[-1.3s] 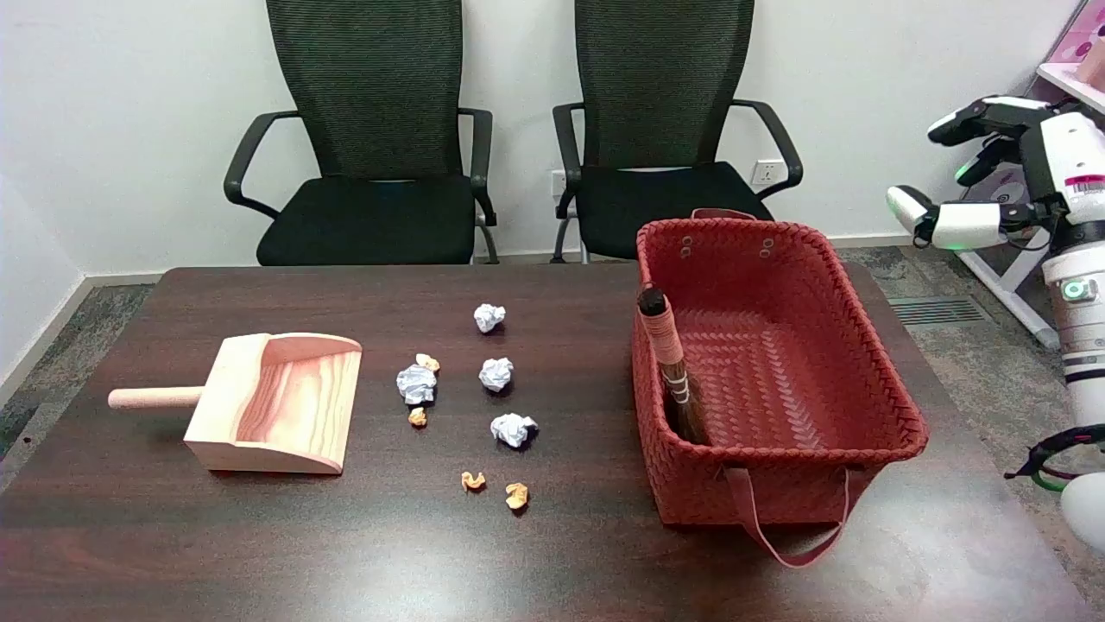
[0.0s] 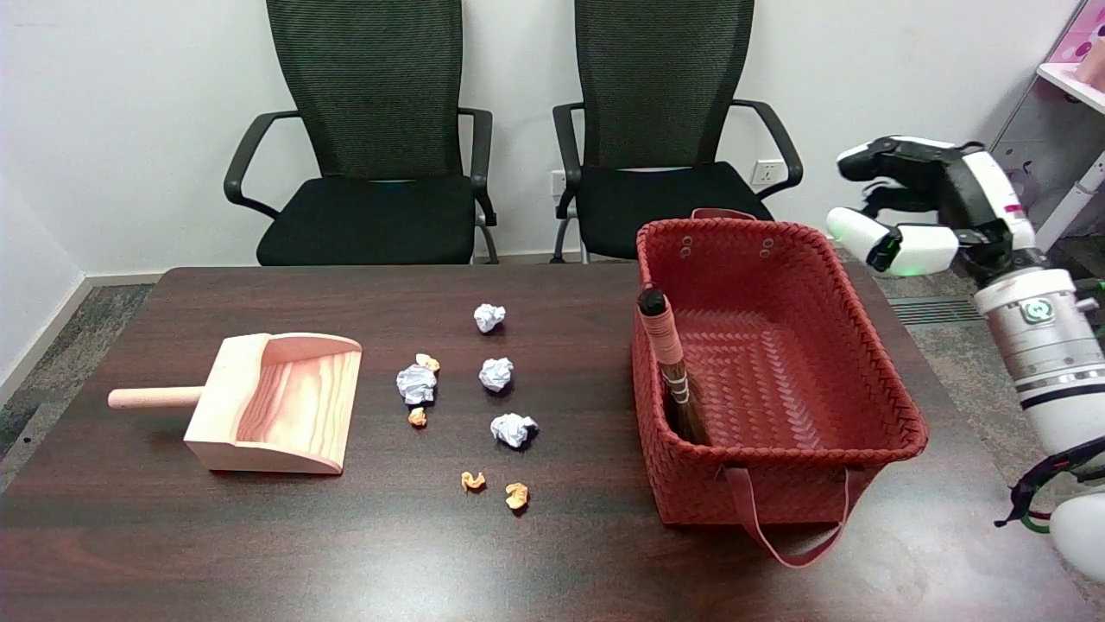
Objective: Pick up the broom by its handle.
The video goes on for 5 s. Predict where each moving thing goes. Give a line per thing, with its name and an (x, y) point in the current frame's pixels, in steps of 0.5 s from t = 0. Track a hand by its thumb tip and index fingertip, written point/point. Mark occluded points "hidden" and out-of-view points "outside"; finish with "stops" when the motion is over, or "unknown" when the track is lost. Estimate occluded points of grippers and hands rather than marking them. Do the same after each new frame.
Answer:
white and black five-fingered robot hand: (831, 219)/(843, 166) (776, 234)/(771, 185) (714, 267)/(707, 205) (683, 308)/(661, 206) (647, 335)/(630, 219) (627, 349)/(613, 233) (619, 355)/(605, 245) (613, 358)/(598, 263) (611, 353)/(598, 301) (609, 348)/(616, 329) (609, 332)/(630, 318)

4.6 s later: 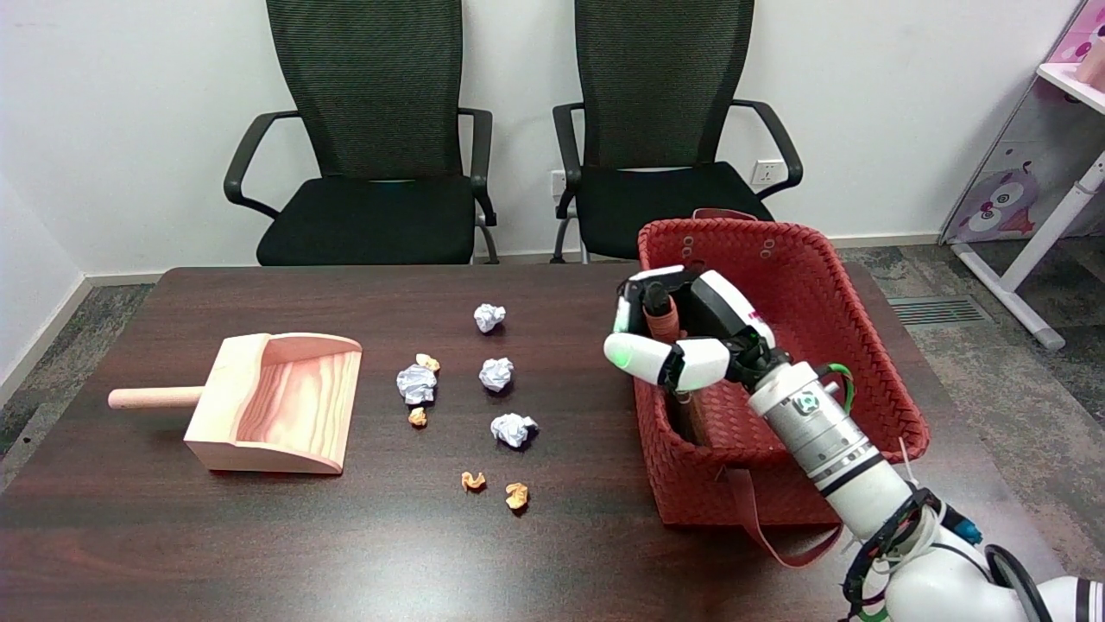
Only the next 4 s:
small brown broom with pink handle: (679, 370) (687, 368) (698, 359) (711, 342) (723, 325) (742, 267) (724, 192) (682, 134) (651, 107)
white and black five-fingered robot hand: (608, 346)/(620, 330) (609, 328)/(633, 315) (616, 302)/(646, 293) (631, 263)/(659, 260) (646, 225)/(672, 228) (656, 154)/(683, 159) (630, 60)/(661, 66) (578, 10)/(616, 13) (540, 0)/(582, 0)

